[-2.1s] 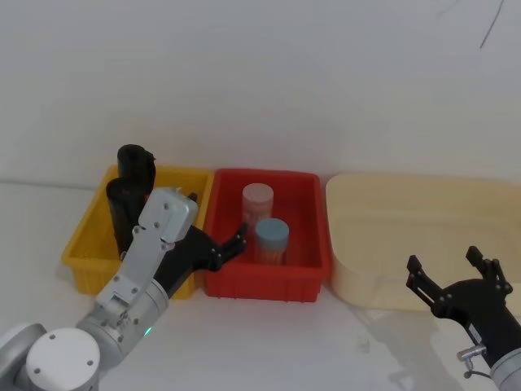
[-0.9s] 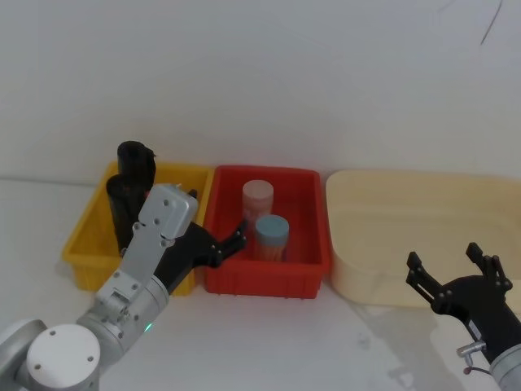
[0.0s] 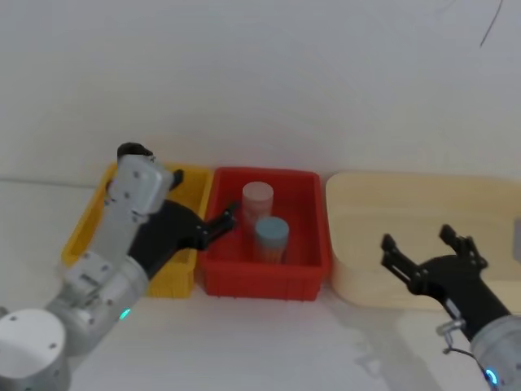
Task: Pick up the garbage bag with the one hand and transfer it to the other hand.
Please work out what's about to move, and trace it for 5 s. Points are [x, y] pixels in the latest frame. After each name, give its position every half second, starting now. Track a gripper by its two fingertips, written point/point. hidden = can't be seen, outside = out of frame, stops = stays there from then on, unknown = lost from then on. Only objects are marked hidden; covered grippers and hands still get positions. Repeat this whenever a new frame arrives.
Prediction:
black garbage bag roll: [131, 224] [131, 224] [131, 224] [131, 224] [131, 224] [132, 224] [135, 222] [136, 221] [138, 221] [138, 221] [142, 222]
left gripper: [178, 174]/[234, 208] [99, 173]/[160, 200] [45, 191]/[108, 212] [53, 191]/[111, 208] [94, 193]/[143, 213] [123, 199]/[169, 213] [128, 201]/[174, 215] [129, 204]/[175, 218] [131, 207]/[177, 222] [131, 207]/[177, 221] [133, 209]/[172, 220]
right gripper: [388, 240]/[446, 231] [336, 209]/[395, 197] [283, 183]/[339, 167] [253, 179]/[308, 162] [241, 180]/[294, 162] [234, 188]/[285, 169] [236, 208]/[285, 188] [241, 224]/[289, 202] [249, 237]/[296, 212] [251, 245]/[294, 222] [256, 246]/[284, 227]

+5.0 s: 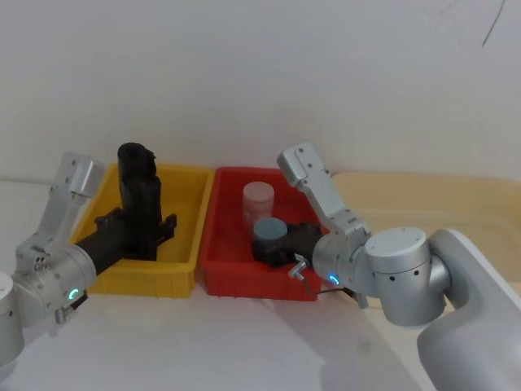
black garbage bag roll: [142, 222] [145, 222] [147, 219] [156, 199] [188, 173] [234, 147] [281, 121] [335, 133] [344, 136] [351, 138] [352, 138]
toothpick jar with blue lid: [269, 244] [269, 244] [269, 242] [275, 216] [315, 193] [378, 176] [440, 160] [442, 259] [411, 260] [392, 260] [392, 260]
left gripper: [133, 209]/[172, 220] [137, 209]/[167, 218] [139, 207]/[168, 216] [150, 184]/[179, 193] [184, 159]/[212, 168] [232, 135]/[259, 144] [279, 112]/[306, 121] [337, 123]/[360, 132] [348, 127]/[370, 136] [355, 129]/[377, 139] [357, 129]/[379, 139]
right gripper: [256, 246]/[284, 227] [256, 246]/[284, 227] [257, 245]/[285, 226] [264, 213]/[293, 196] [304, 188]/[335, 173] [365, 172]/[399, 158] [426, 156]/[463, 143] [441, 195]/[493, 182] [434, 192]/[490, 179] [419, 176]/[477, 165] [396, 141]/[449, 136]

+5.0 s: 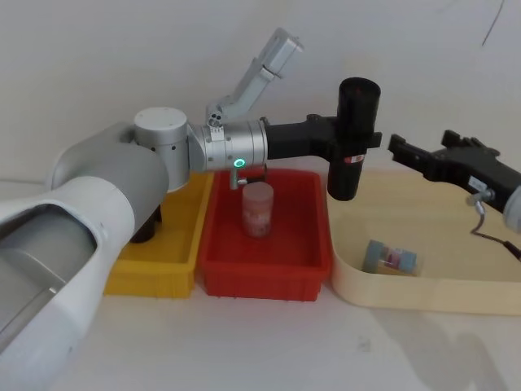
right gripper: [396, 141]/[449, 136] [361, 106]/[420, 104] [343, 96]/[401, 90] [329, 86]/[385, 79] [325, 80]/[381, 72] [325, 80]/[381, 73] [327, 82]/[381, 74] [332, 82]/[377, 75] [338, 83]/[371, 77] stops

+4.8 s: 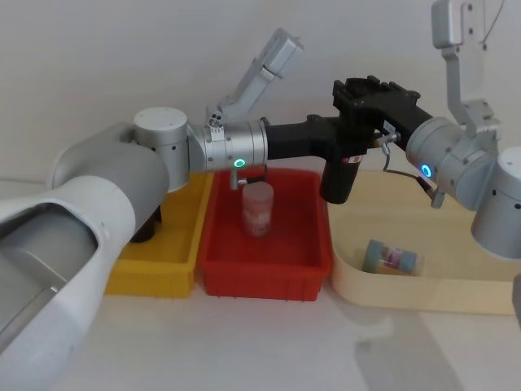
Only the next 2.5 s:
black garbage bag roll: [348, 141] [355, 143] [371, 138] [400, 180] [430, 216] [462, 243]
right gripper: [339, 85]/[371, 80] [339, 86]/[372, 81] [356, 82]/[390, 77] [389, 78]/[435, 72] [412, 76]/[466, 70] [417, 76]/[478, 69]

